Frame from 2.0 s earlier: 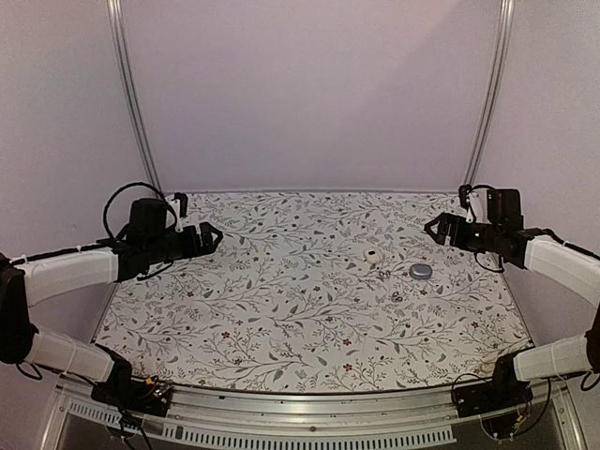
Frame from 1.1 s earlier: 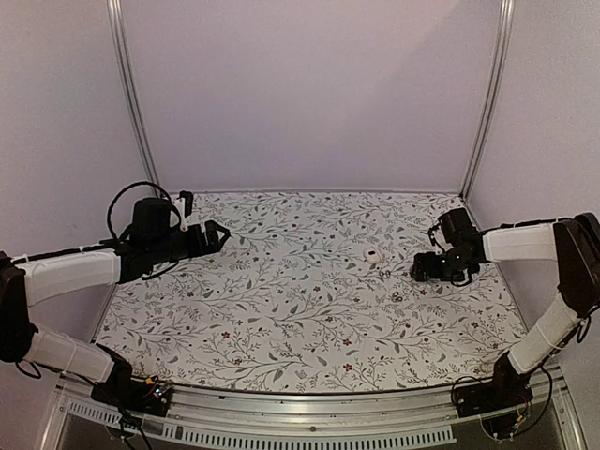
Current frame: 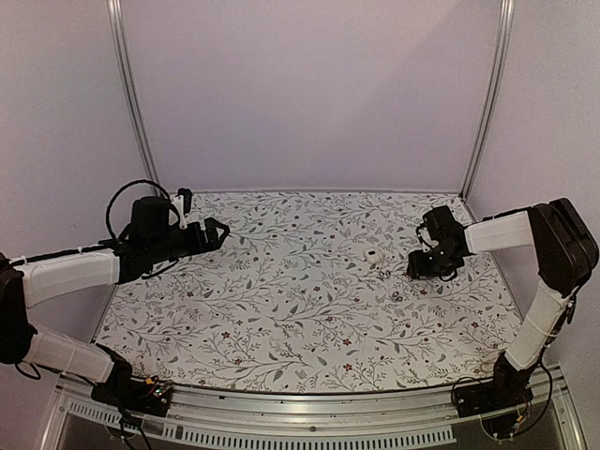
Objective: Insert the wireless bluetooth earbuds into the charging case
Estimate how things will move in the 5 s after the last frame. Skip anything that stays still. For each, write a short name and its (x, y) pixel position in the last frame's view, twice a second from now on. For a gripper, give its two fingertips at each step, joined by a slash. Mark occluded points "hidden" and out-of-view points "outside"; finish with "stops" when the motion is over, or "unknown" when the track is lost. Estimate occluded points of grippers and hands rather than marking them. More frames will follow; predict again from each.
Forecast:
lavender charging case: hidden hidden (330, 274) (314, 283) (308, 288) (308, 288) (309, 288) (307, 282) (309, 301) (319, 314) (322, 313)
robot's left gripper: (201, 237)/(229, 230) (202, 238)/(229, 231) (217, 260)/(238, 255) (262, 275)/(275, 273) (291, 288)/(301, 287) (302, 290)/(308, 289) (307, 290)/(310, 289) (300, 287)/(305, 289) (299, 299)/(300, 308) (312, 310)/(310, 319) (316, 311)/(315, 321)
robot's right gripper: (410, 271)/(430, 270) (393, 262)/(413, 258) (319, 288)/(332, 271) (302, 300)/(311, 278) (300, 304)/(308, 280) (301, 301)/(310, 277) (302, 299)/(312, 271) (318, 286)/(330, 252) (346, 286)/(348, 262) (334, 313)/(333, 298) (326, 324)/(325, 312)

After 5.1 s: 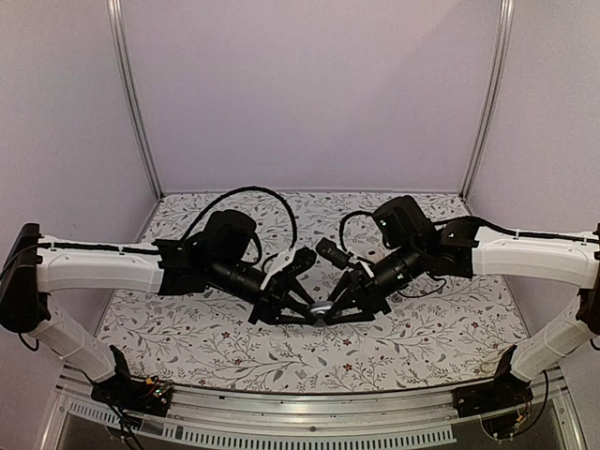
lavender charging case: (322, 313) (322, 313) (319, 254) (313, 203) (299, 214) (298, 217) (299, 218) (303, 230) (300, 251) (311, 284) (316, 293)
robot's left gripper: (317, 312)/(315, 321) (316, 311)/(315, 320) (265, 239)/(274, 277) (266, 222)/(269, 246) (294, 221)/(295, 241) (293, 219)/(295, 232) (292, 217)/(294, 225) (297, 225)/(298, 234) (289, 239)/(289, 249) (305, 275)/(304, 284) (312, 285)/(310, 292)
robot's right gripper: (325, 322)/(324, 312) (324, 319)/(323, 312) (323, 262)/(323, 256) (317, 208)/(314, 201) (304, 217)/(301, 210) (304, 222)/(301, 215) (303, 223)/(300, 216) (309, 232)/(303, 216) (329, 264)/(325, 248) (326, 291)/(323, 275) (322, 303)/(320, 290)

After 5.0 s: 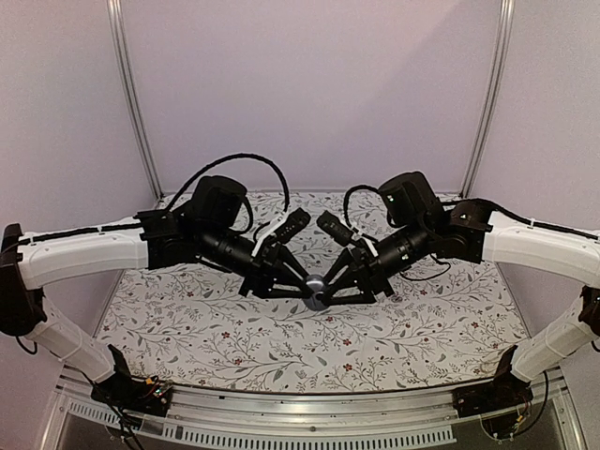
lavender charging case: (316, 292) (319, 294) (321, 276) (325, 230) (323, 214) (318, 223) (320, 229) (321, 242) (324, 265) (327, 271) (329, 274)
robot's left gripper: (312, 285)/(310, 292) (315, 286)/(313, 294) (314, 282)/(313, 290) (284, 234)/(285, 253) (310, 235)/(310, 253) (319, 232)/(319, 244) (323, 236)/(323, 244) (318, 257)/(318, 267) (321, 273)/(320, 282) (324, 279)/(323, 288) (324, 283)/(323, 291)
robot's right gripper: (322, 303)/(320, 290) (322, 303)/(320, 293) (320, 299)/(319, 292) (328, 235)/(327, 229) (325, 220)/(323, 213) (320, 231)/(318, 224) (321, 231)/(320, 224) (326, 262)/(323, 246) (335, 279)/(332, 261) (334, 288)/(331, 272) (329, 289)/(328, 278)

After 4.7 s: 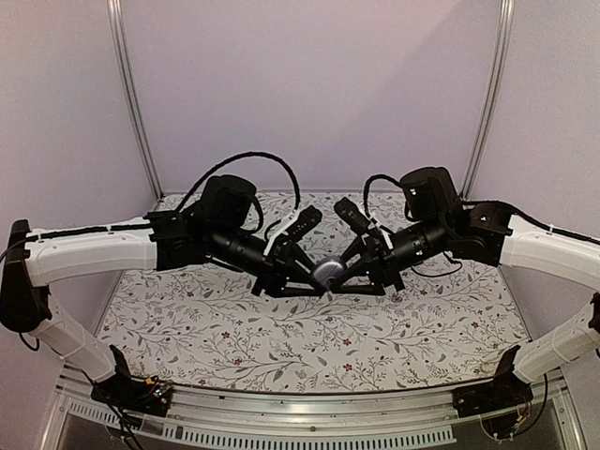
lavender charging case: (329, 274) (328, 275) (328, 276) (329, 271) (332, 267) (332, 267) (333, 267) (354, 256) (387, 234) (419, 212) (421, 211)
robot's left gripper: (324, 282)/(323, 290) (324, 284)/(322, 292) (323, 283)/(322, 294) (311, 262)/(309, 282) (319, 253)/(319, 272) (324, 254)/(326, 270) (319, 241)/(322, 253) (302, 226)/(307, 237) (325, 251)/(332, 259) (376, 278)/(381, 284) (384, 285)/(389, 290)
robot's right gripper: (331, 290)/(328, 276) (329, 289)/(328, 280) (328, 289)/(327, 281) (331, 283)/(331, 274) (332, 283)/(331, 274) (332, 281)/(331, 272) (335, 282)/(334, 273) (345, 288)/(344, 279) (395, 233)/(398, 228) (413, 223)/(417, 219) (416, 222)/(419, 218)

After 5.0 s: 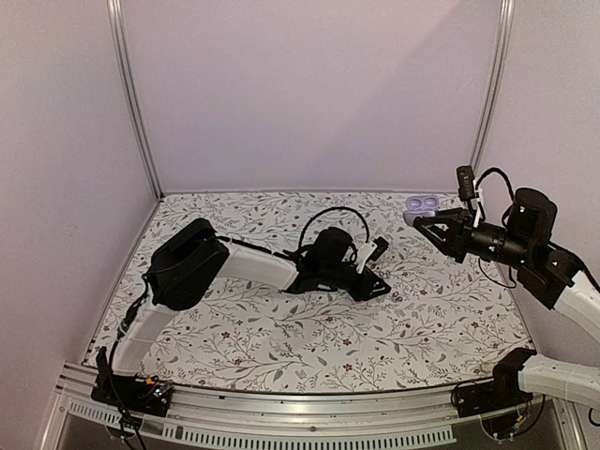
small shiny earbud: (397, 297) (397, 297) (386, 300) (375, 304) (349, 303) (315, 313) (299, 317) stops
robot's left gripper: (384, 285)/(389, 290) (388, 288)/(393, 293) (394, 290)/(398, 294) (392, 296)/(393, 297) (339, 295)/(340, 297) (302, 310)/(302, 312) (296, 301)/(298, 311) (281, 280)/(287, 288) (286, 311)/(292, 313) (293, 313)/(300, 315) (292, 313)/(299, 314)

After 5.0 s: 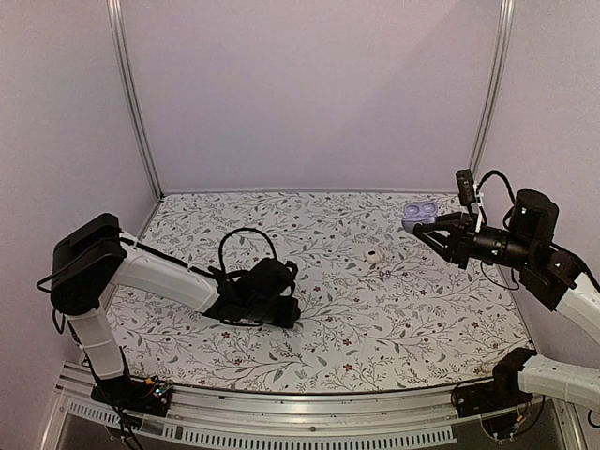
small shiny earbud: (297, 322) (296, 321) (296, 321) (299, 321) (296, 322) (299, 303) (305, 292) (312, 289) (300, 287) (281, 285) (274, 284)
robot's left gripper: (292, 313)/(299, 314) (289, 308)/(296, 310) (288, 313)/(296, 315) (293, 311)/(298, 313) (297, 310)/(297, 310) (286, 300)/(287, 300) (296, 276)/(306, 283) (299, 283)/(309, 290) (279, 282)/(288, 290) (264, 270)/(273, 276) (264, 267)/(273, 272)

